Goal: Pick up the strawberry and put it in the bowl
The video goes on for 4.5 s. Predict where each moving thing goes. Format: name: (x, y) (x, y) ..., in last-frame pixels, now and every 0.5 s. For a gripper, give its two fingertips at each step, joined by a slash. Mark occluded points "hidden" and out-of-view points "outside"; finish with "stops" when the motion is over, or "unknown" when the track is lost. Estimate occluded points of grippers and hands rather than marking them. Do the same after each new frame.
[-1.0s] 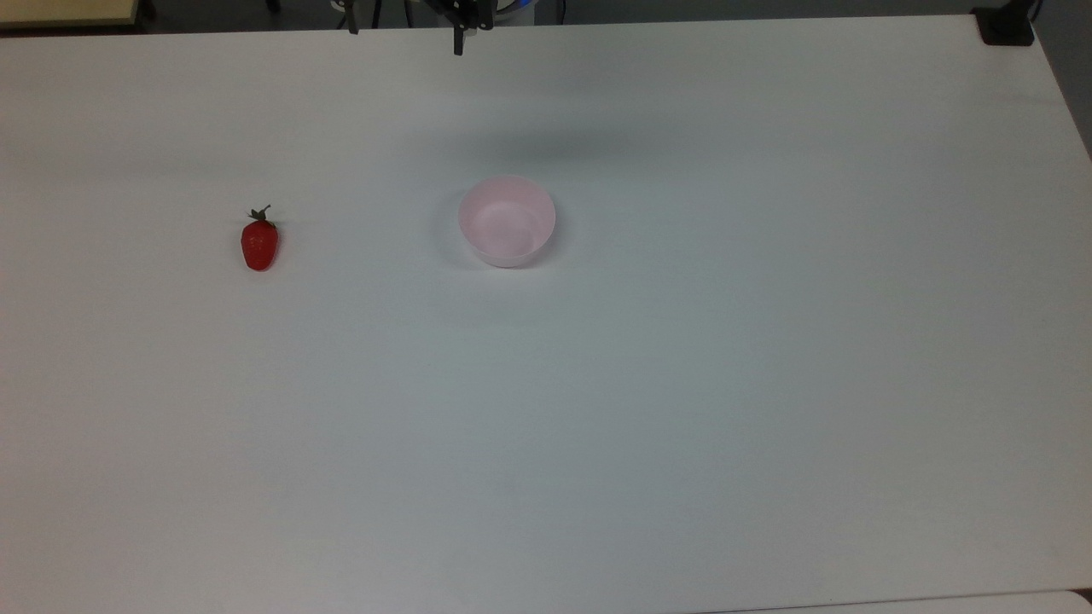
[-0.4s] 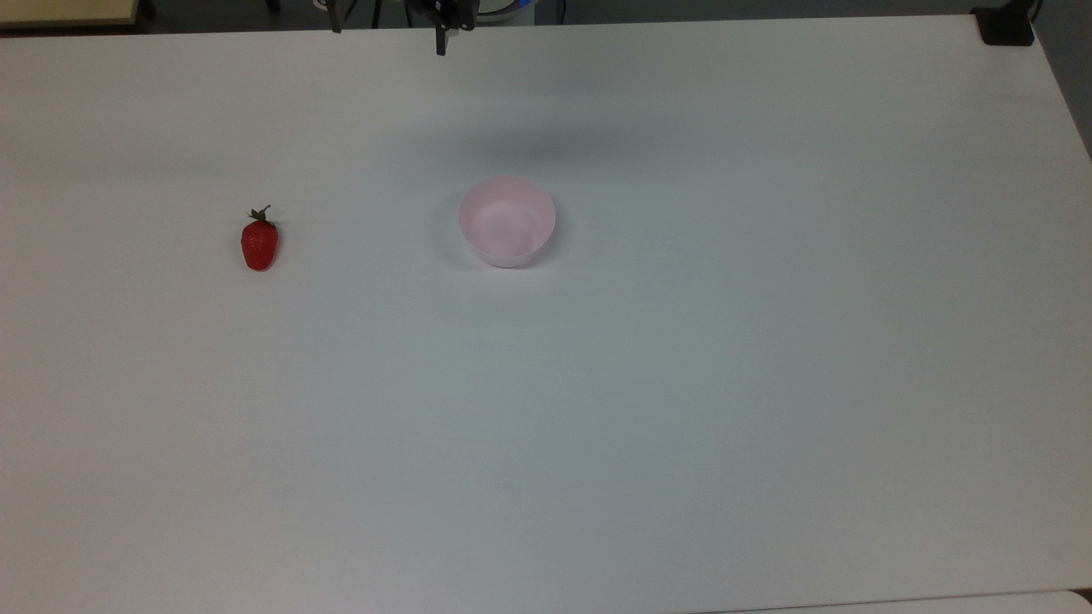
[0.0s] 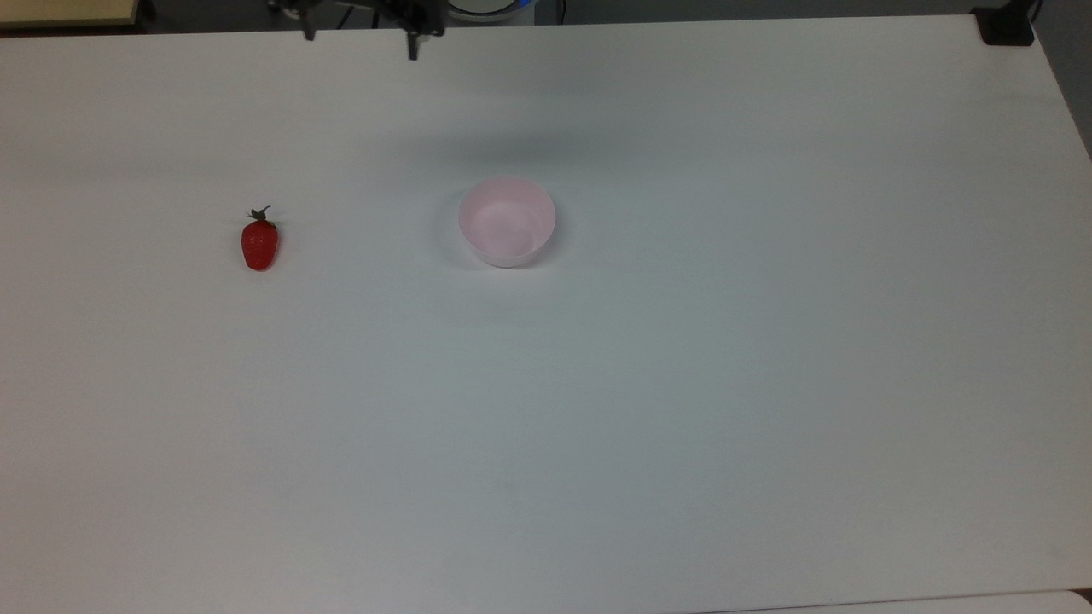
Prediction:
red strawberry: (259, 242) (259, 242) (259, 242) (259, 242) (261, 243) (271, 251) (270, 254) (295, 242) (425, 201) (500, 210)
gripper: (314, 35)/(408, 51) (198, 96)/(282, 121) (205, 186)/(274, 210) (237, 232)/(290, 249) (247, 241)/(284, 252) (259, 247)/(296, 257) (261, 249)/(296, 258) (269, 246)/(303, 254) (416, 189)/(454, 190) (464, 181)/(539, 181)

